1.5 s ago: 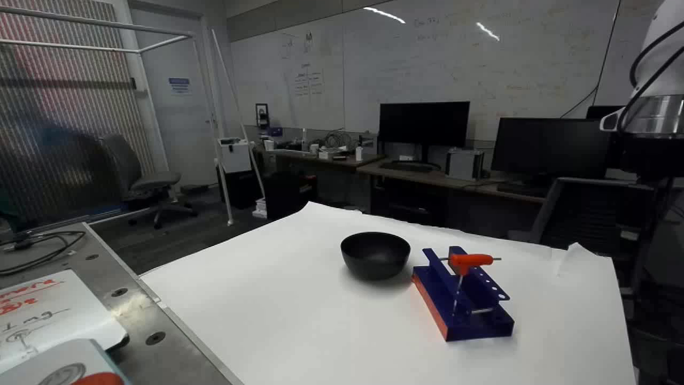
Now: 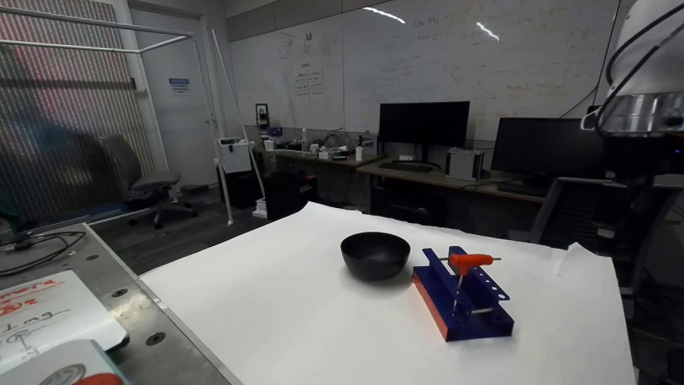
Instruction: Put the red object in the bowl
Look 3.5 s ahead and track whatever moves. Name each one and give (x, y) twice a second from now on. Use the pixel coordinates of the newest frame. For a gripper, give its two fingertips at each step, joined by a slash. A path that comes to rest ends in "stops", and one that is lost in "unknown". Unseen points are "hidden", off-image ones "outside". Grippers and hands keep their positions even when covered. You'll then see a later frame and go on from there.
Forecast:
red T-handle hex key: (467, 269) (467, 269) (467, 269) (472, 265) (476, 242) (461, 214) (418, 221) (402, 234)
gripper: (623, 240)/(606, 254) (522, 240)/(505, 257) (471, 254)/(466, 273) (459, 266)/(459, 274) (472, 247)/(472, 252) (451, 209)/(448, 211) (412, 220)/(406, 221) (397, 226)/(391, 225)

